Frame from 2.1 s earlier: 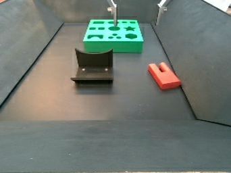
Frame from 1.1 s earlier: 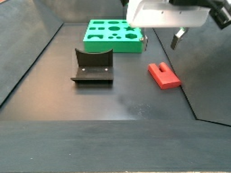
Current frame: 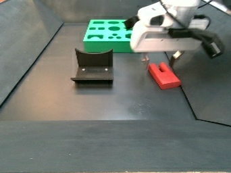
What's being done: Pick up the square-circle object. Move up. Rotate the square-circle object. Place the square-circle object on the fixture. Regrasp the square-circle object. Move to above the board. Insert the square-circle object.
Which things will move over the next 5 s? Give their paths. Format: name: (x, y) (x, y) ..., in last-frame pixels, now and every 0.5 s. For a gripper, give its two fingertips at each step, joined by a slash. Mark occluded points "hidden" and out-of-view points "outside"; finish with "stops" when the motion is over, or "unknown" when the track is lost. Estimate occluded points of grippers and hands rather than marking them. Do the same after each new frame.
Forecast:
red square-circle object: (165, 76) (163, 77) (162, 79) (161, 79) (162, 77) (160, 71) (157, 65) (150, 64) (143, 62) (136, 59) (134, 56)
gripper: (146, 68)/(169, 66) (142, 73)/(164, 71) (148, 72)/(158, 71) (147, 72)/(157, 71) (149, 72)/(159, 71) (149, 61)/(160, 60) (141, 58)/(154, 57) (141, 56)/(154, 58) (141, 55)/(154, 59) (143, 54)/(153, 60) (144, 54)/(151, 60)

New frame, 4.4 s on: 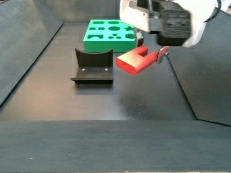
red square-circle object: (136, 60) (134, 57) (132, 54) (130, 51) (134, 48) (137, 48) (143, 46) (148, 45) (147, 55) (143, 65) (141, 70)
gripper: (142, 54)/(153, 60) (144, 54)/(151, 60) (146, 53)/(149, 60) (148, 54)/(147, 60) (150, 54)/(145, 60) (152, 55)/(143, 59) (153, 56)/(142, 58) (154, 57)/(141, 57) (152, 66)/(140, 66) (150, 78)/(138, 78) (156, 78)/(130, 77)

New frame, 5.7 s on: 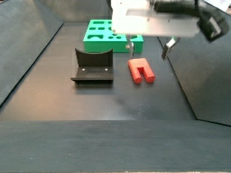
gripper: (161, 58)/(133, 57) (161, 54)/(135, 57) (157, 52)/(138, 61) (153, 50)/(142, 63) (148, 49)/(148, 64) (144, 49)/(153, 64) (139, 49)/(158, 64) (136, 51)/(162, 62) (134, 53)/(163, 60) (133, 55)/(163, 57) (134, 61)/(162, 62)

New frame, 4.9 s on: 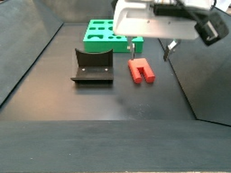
red square-circle object: (141, 70) (141, 70) (142, 69) (144, 64) (147, 52) (150, 36) (152, 21) (142, 20) (129, 22) (119, 21) (105, 8)
gripper: (134, 59)/(162, 60) (132, 71)/(159, 72) (131, 80)/(156, 81) (139, 75)/(150, 76) (140, 63)/(153, 64) (143, 48)/(156, 49) (146, 28)/(161, 29) (136, 32)/(151, 31) (123, 33)/(137, 32) (112, 33)/(126, 32) (98, 24)/(113, 24)

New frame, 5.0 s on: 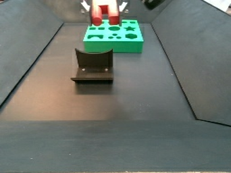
red square-circle object: (105, 8) (97, 11) (94, 24) (94, 47) (93, 58) (93, 61) stops
gripper: (98, 24)/(113, 24) (85, 22)/(100, 23) (87, 42)/(100, 42) (88, 62)/(100, 61) (87, 73)/(99, 73) (79, 68)/(105, 68) (75, 51)/(104, 51) (74, 30)/(104, 30) (76, 5)/(106, 4) (76, 7)/(106, 4) (76, 8)/(107, 5)

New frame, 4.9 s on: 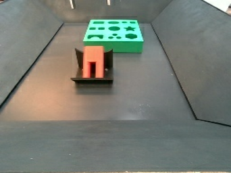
red square-circle object: (93, 61) (93, 61) (93, 61) (93, 61) (93, 61) (93, 61) (93, 61) (94, 60) (97, 54) (100, 40) (100, 20)
gripper: (76, 8)/(106, 5) (76, 7)/(108, 5) (76, 6)/(108, 4) (76, 5)/(108, 2) (79, 19)/(110, 16) (81, 40)/(110, 38) (83, 56)/(109, 54) (82, 59)/(108, 57) (91, 57)/(103, 56) (94, 42)/(106, 39) (93, 22)/(107, 20)

